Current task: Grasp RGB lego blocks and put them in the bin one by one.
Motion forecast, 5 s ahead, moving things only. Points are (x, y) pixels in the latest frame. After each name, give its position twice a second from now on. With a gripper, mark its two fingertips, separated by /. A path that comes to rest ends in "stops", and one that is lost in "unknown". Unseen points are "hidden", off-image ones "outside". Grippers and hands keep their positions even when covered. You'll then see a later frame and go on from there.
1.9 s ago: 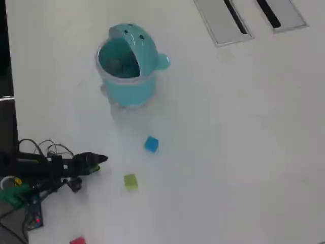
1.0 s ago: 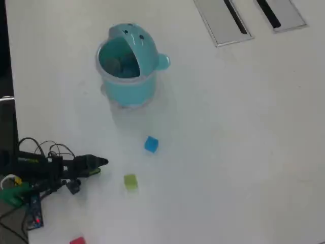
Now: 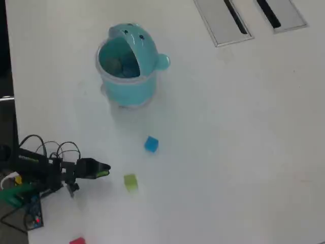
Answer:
gripper: (111, 167)/(109, 171) (110, 175)/(106, 186) (108, 185)/(101, 198) (103, 196)/(94, 208) (97, 206)/(85, 217) (92, 212)/(80, 222) (91, 215)/(78, 224) (97, 223)/(84, 233) (88, 240)/outside (88, 241)/outside outside

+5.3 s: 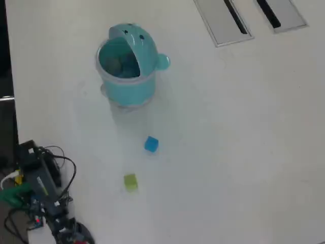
red block: (78, 243) hidden hidden hidden (115, 222) (119, 191) (117, 168) (115, 148) (113, 123) (111, 97) (111, 84)
gripper: outside outside outside (109, 241)/outside (128, 221)/(121, 230) (132, 185)/(128, 195) (127, 158)/(125, 169) (124, 142)/(124, 152) (117, 113)/(120, 120) (113, 88)/(118, 94) (101, 62)/(108, 66)

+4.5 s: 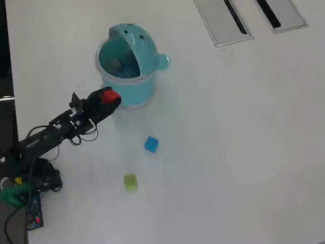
red block: (111, 97) (111, 84) (110, 72) (110, 59) (128, 75) (131, 77) stops
gripper: (113, 88)/(118, 94) (101, 62)/(108, 66) (106, 47)/(113, 50) (108, 48)/(116, 51) (103, 46)/(114, 51) (122, 54)/(132, 61) (133, 86)/(140, 96) (133, 113)/(138, 124) (128, 137)/(131, 149) (126, 157)/(128, 168) (129, 166)/(131, 177)

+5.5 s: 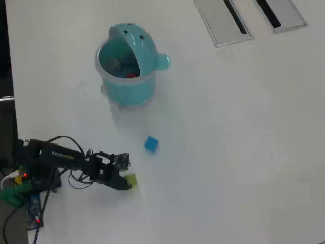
green block: (131, 182) (131, 183) (131, 184) (130, 173) (127, 142) (123, 113) (119, 89) (115, 64) hidden hidden hidden
gripper: (130, 171)/(132, 182) (130, 172)/(132, 183) (134, 176)/(135, 186) (135, 180)/(136, 187) (132, 133)/(136, 139) (121, 108)/(125, 114) (108, 69)/(114, 74) (112, 58)/(118, 62) (112, 51)/(119, 54) (109, 53)/(119, 58) (120, 63)/(129, 68)

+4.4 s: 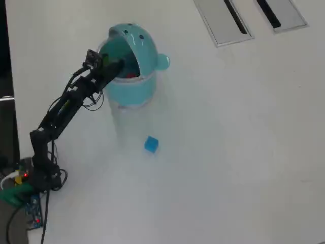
gripper: (109, 52)/(119, 56) (117, 57)/(126, 62) (127, 83)/(134, 89) (125, 96)/(132, 104) (128, 115)/(135, 123) (136, 129)/(143, 134) (143, 131)/(152, 134) (146, 135)/(154, 137) (150, 140)/(158, 142) (152, 143)/(160, 144) (155, 144)/(163, 144)

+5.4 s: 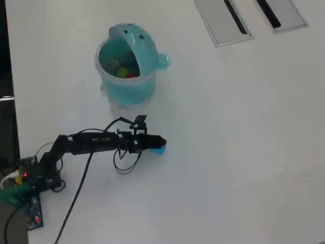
blue block: (158, 147) (156, 149) (152, 138) (146, 121) (135, 105) (116, 81) (105, 66) hidden hidden hidden hidden
gripper: (157, 143)/(163, 143) (153, 142)/(159, 142) (150, 130)/(156, 131) (144, 111)/(149, 114) (134, 98)/(139, 102) (113, 73)/(119, 77) (95, 48)/(103, 51) (106, 55)/(113, 56) (113, 57)/(122, 59) (112, 59)/(122, 65) (112, 72)/(122, 81)

